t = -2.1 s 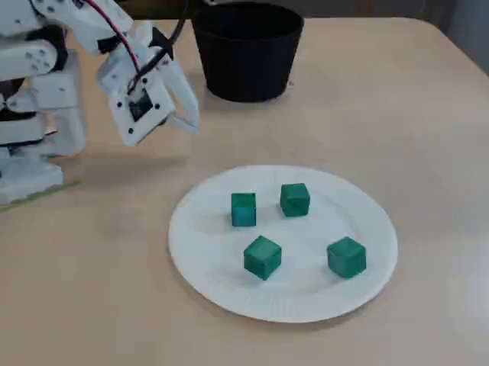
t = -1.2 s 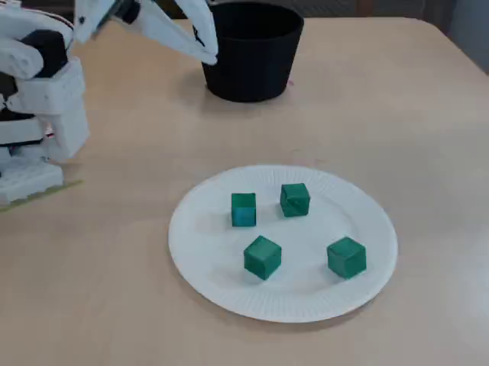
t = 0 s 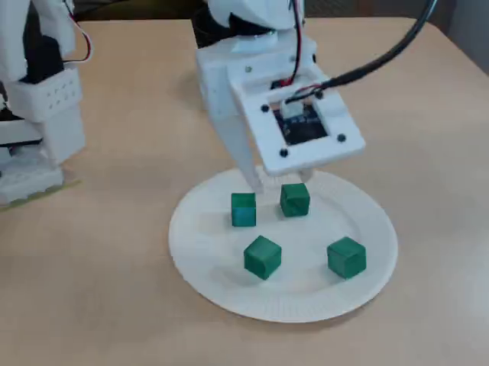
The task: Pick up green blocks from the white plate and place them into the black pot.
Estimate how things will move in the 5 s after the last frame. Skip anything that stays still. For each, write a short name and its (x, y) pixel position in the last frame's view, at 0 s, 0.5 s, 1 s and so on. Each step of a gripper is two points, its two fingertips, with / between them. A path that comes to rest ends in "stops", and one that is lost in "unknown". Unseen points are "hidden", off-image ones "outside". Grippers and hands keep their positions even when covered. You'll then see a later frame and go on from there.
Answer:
green block: (347, 258) (347, 258) (347, 258) (347, 258) (346, 259) (357, 249) (413, 192) hidden hidden hidden hidden
white robot gripper: (260, 192)/(306, 181) (283, 217)/(333, 200) (307, 242)/(360, 219) (316, 258)/(368, 233) (325, 273)/(371, 247) (344, 264)/(374, 241) (397, 207)/(427, 185) outside outside outside outside

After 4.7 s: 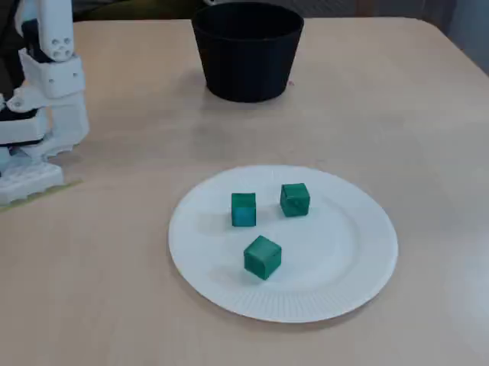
green block: (262, 258) (262, 258) (262, 258) (262, 258) (264, 259) (327, 139) hidden hidden hidden hidden hidden
white robot gripper: outside outside (229, 169)/(254, 177) (230, 224)/(286, 248) (249, 250)/(298, 273) (310, 138)/(353, 143) (285, 26)/(311, 23) outside outside (242, 63)/(246, 57) (224, 136)/(228, 138)

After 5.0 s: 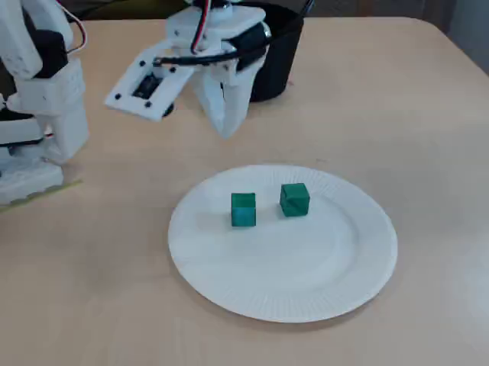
green block: (244, 210) (244, 210) (243, 210) (242, 210) (248, 211) (382, 97) hidden hidden hidden hidden hidden
white robot gripper: (224, 136)/(228, 138) (221, 175)/(225, 183) (232, 188)/(237, 201) (243, 201)/(249, 220) (254, 207)/(262, 228) (363, 96)/(406, 95) outside outside outside outside (271, 155)/(305, 147)

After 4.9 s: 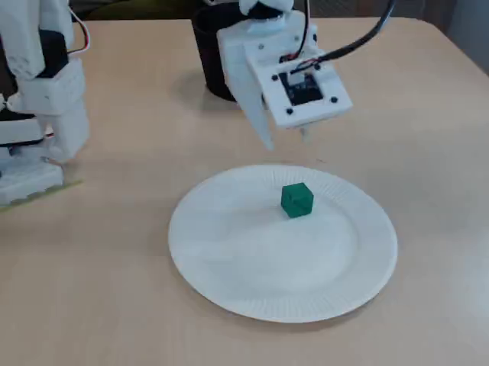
green block: (297, 200) (291, 202) (284, 204) (304, 192) hidden hidden hidden hidden hidden hidden hidden
white robot gripper: (271, 150)/(306, 142) (269, 177)/(302, 166) (267, 203)/(299, 190) (291, 203)/(321, 188) outside outside outside outside outside outside (221, 56)/(221, 48)

